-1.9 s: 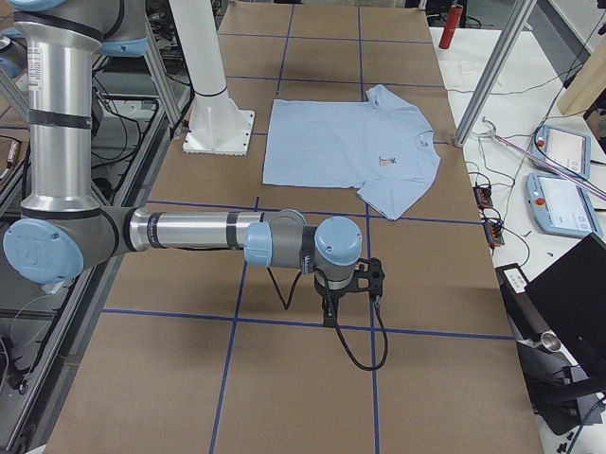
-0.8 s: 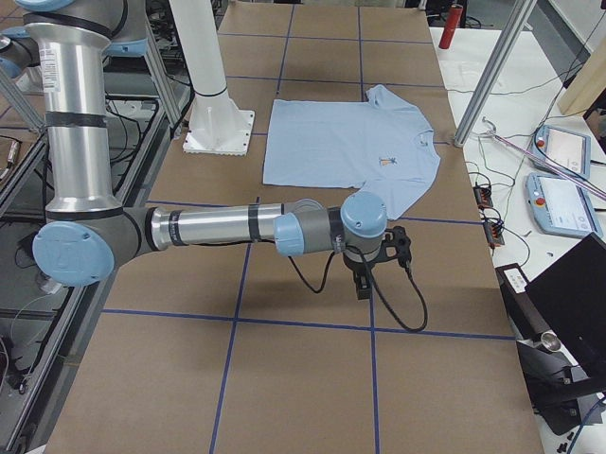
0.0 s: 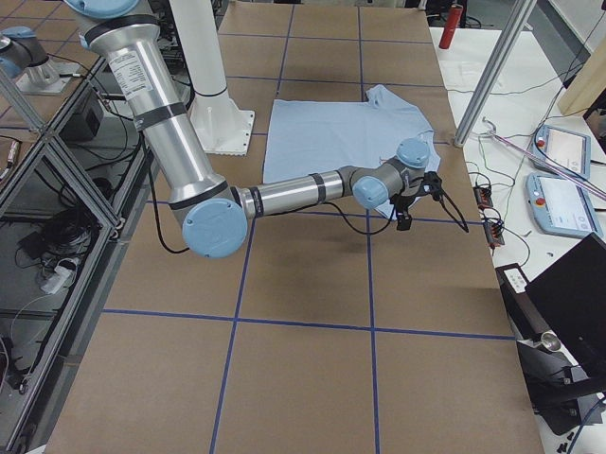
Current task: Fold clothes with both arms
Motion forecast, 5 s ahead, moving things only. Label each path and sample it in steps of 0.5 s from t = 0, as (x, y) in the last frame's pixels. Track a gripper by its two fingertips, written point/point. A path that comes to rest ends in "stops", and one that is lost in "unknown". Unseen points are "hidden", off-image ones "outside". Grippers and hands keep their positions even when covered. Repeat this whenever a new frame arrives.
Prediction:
robot's left gripper: outside/(370, 2) (376, 2)/(369, 9) (376, 2)/(370, 9) (377, 1)/(370, 9) (377, 1)/(370, 9) (377, 1)/(371, 9) (378, 1)/(371, 8) outside/(371, 7) outside/(372, 6) (383, 2)/(379, 9) (384, 39)/(384, 47)
robot's right gripper: (392, 206)/(399, 230) (393, 203)/(400, 224) (393, 204)/(400, 223) (392, 207)/(398, 224) (393, 212)/(396, 223) (395, 216)/(395, 216) (395, 200)/(395, 200) (400, 167)/(400, 167) (405, 150)/(406, 153) (403, 144)/(408, 156) (398, 132)/(400, 148)

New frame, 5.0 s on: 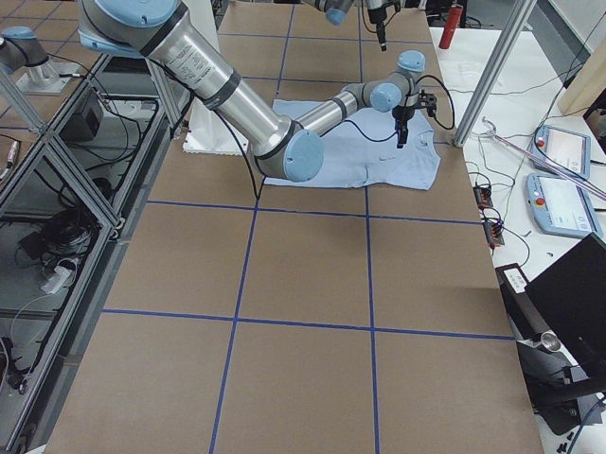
robot's left gripper: (384, 38)/(384, 46) (385, 72)/(388, 81) (382, 81)/(384, 90) (382, 83)/(383, 91) (382, 86)/(383, 89) (382, 85)/(382, 85) (391, 93)/(391, 93) (398, 114)/(398, 114) (396, 120)/(397, 122) (396, 116)/(399, 124) (388, 108)/(390, 117)
robot's right gripper: (398, 132)/(401, 149) (383, 122)/(383, 140) (377, 124)/(377, 142) (377, 125)/(377, 143) (377, 126)/(377, 144) (377, 128)/(376, 145) (376, 129)/(376, 146) (376, 131)/(375, 149) (375, 137)/(375, 155) stops

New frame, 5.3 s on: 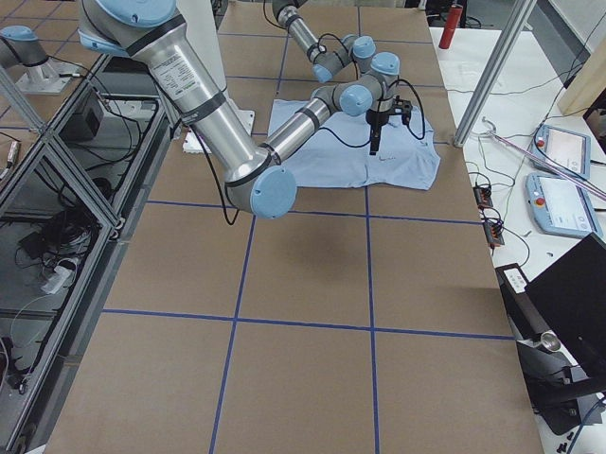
robot's left gripper: (383, 109)/(385, 118) (379, 112)/(381, 120) (381, 112)/(382, 119) (382, 112)/(382, 118) (380, 114)/(379, 120) (378, 116)/(377, 121) (378, 118)/(377, 118) (377, 116)/(377, 116) (370, 115)/(370, 115) (364, 116)/(364, 116) (365, 110)/(362, 116)
robot's right gripper: (373, 136)/(373, 154) (372, 138)/(372, 156) (372, 140)/(371, 158) (371, 142)/(371, 160) (371, 144)/(370, 162) (371, 145)/(370, 163) stops

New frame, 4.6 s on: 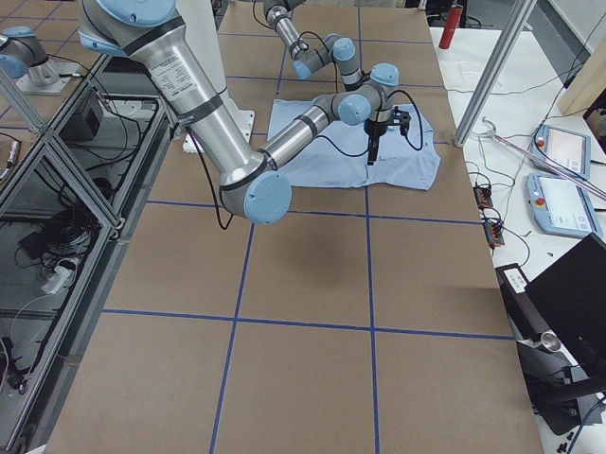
robot's left gripper: (363, 116)/(363, 116) (366, 108)/(361, 116) (360, 83)/(351, 95) (343, 62)/(333, 73) (340, 59)/(331, 69) (340, 59)/(331, 69) (340, 59)/(331, 70) (340, 59)/(331, 70) (329, 65)/(324, 75) (289, 87)/(292, 95) (269, 95)/(273, 106)
robot's right gripper: (371, 147)/(370, 164) (370, 150)/(370, 169) (354, 149)/(353, 168) (300, 152)/(296, 170) (274, 169)/(269, 187) (270, 171)/(266, 187) (269, 176)/(267, 185) (269, 179)/(269, 180) (269, 172)/(269, 173) (271, 165)/(271, 166) (273, 163)/(273, 163)

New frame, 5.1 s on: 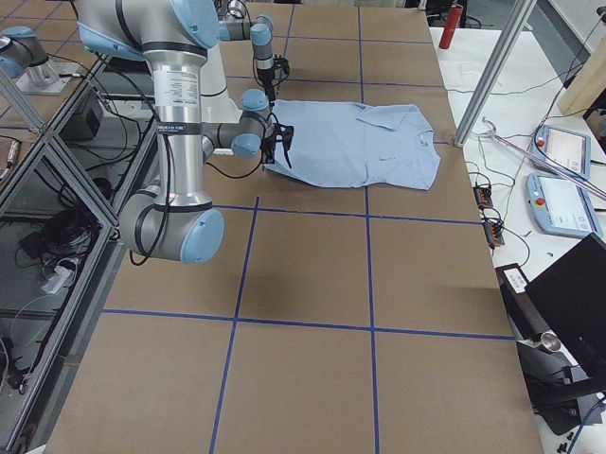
light blue t-shirt: (351, 144) (351, 144) (351, 144) (351, 143) (350, 142) (349, 141) (344, 139) (325, 137) (328, 137) (336, 139) (345, 140)
robot's left gripper: (268, 96)/(273, 106) (273, 97)/(277, 107) (275, 98)/(279, 107) (276, 100)/(278, 106) (277, 103)/(278, 104) (278, 98)/(278, 98) (271, 91)/(272, 92) (251, 79)/(251, 79) (257, 74)/(257, 74) (290, 69)/(290, 70) (326, 70)/(326, 70)
robot's right gripper: (273, 162)/(273, 163) (274, 162)/(274, 163) (275, 162)/(274, 163) (275, 163)/(275, 163) (275, 164)/(275, 164) (274, 161)/(273, 162) (259, 153)/(259, 153) (239, 142)/(239, 143) (251, 143)/(251, 143) (295, 150)/(294, 150) (332, 151)/(332, 152)

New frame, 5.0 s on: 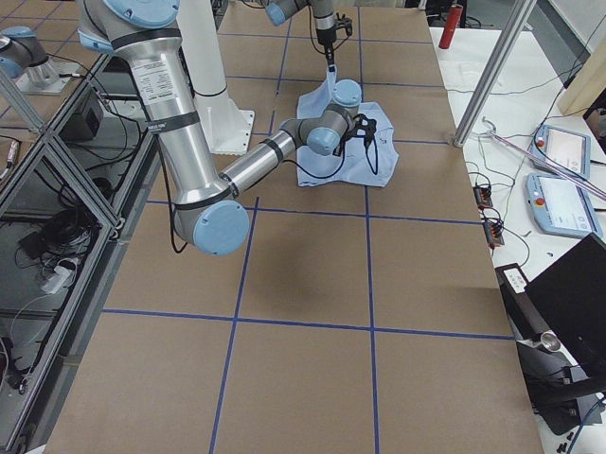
light blue t-shirt: (345, 140) (349, 141) (353, 143) (355, 143) (355, 143) (355, 143) (355, 143) (355, 143) (355, 143) (351, 145) (341, 152)
robot's left gripper: (325, 70)/(325, 70) (355, 83)/(355, 83) (372, 91)/(372, 91) (377, 95)/(377, 95) (378, 95)/(378, 96) (376, 94)/(378, 98) (375, 88)/(379, 99) stops
robot's right gripper: (332, 151)/(332, 152) (366, 155)/(366, 155) (383, 159)/(383, 159) (389, 162)/(389, 162) (389, 162)/(389, 163) (387, 162)/(386, 167) (381, 156)/(377, 175) (342, 163)/(338, 184) (321, 170)/(318, 189) (316, 175)/(315, 188) (314, 180)/(314, 181)

